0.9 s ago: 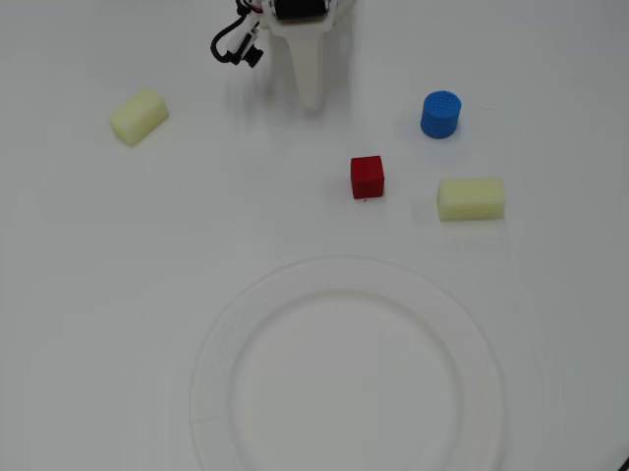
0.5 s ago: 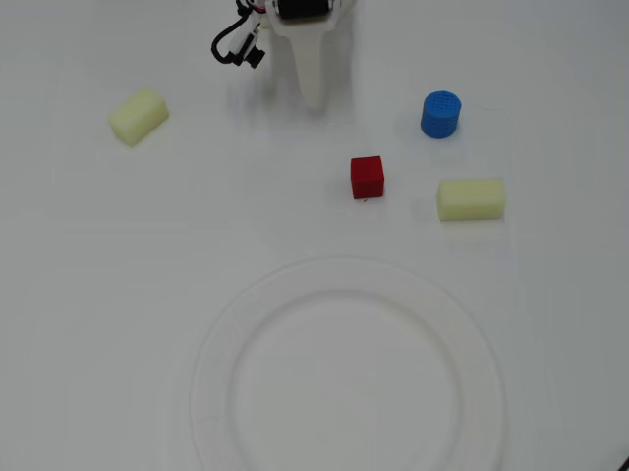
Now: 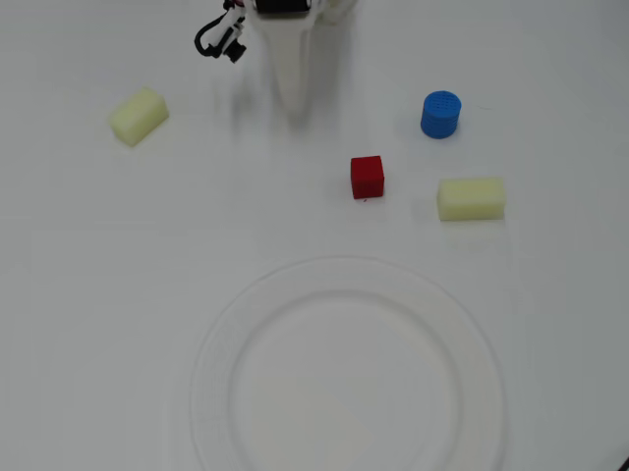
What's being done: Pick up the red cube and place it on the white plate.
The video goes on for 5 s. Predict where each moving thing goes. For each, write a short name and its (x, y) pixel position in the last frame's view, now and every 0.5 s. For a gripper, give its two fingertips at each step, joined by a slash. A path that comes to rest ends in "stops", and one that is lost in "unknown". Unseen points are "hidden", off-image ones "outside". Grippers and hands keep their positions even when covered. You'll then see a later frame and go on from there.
red cube: (367, 178) (367, 178) (365, 175) (364, 173) (357, 168) (357, 190) (369, 254) (380, 318) (384, 343) stops
gripper: (295, 93)/(295, 93) (362, 90)/(368, 111) (378, 134)/(394, 182) (370, 158)/(373, 166) (362, 158)/(363, 161) (370, 179)/(371, 180) (365, 237)/(368, 243) (363, 221)/(370, 250) (355, 163)/(355, 227) (332, 56)/(334, 102) (294, 92)/(288, 128)

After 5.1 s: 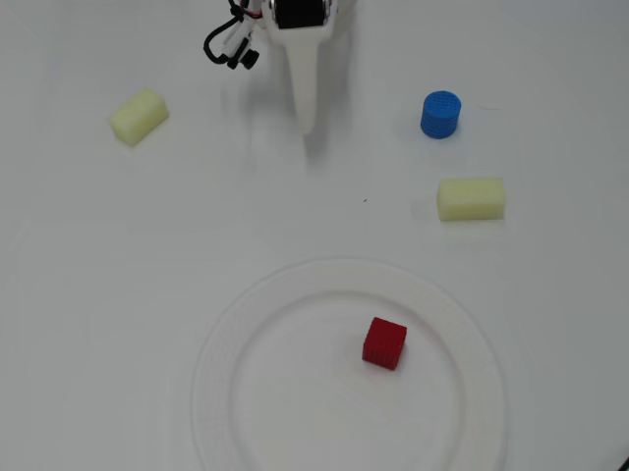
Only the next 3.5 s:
gripper: (309, 93)/(308, 122) (325, 93)/(325, 93) (319, 98)/(319, 99) (319, 98)/(319, 99) (311, 100)/(310, 100) stops

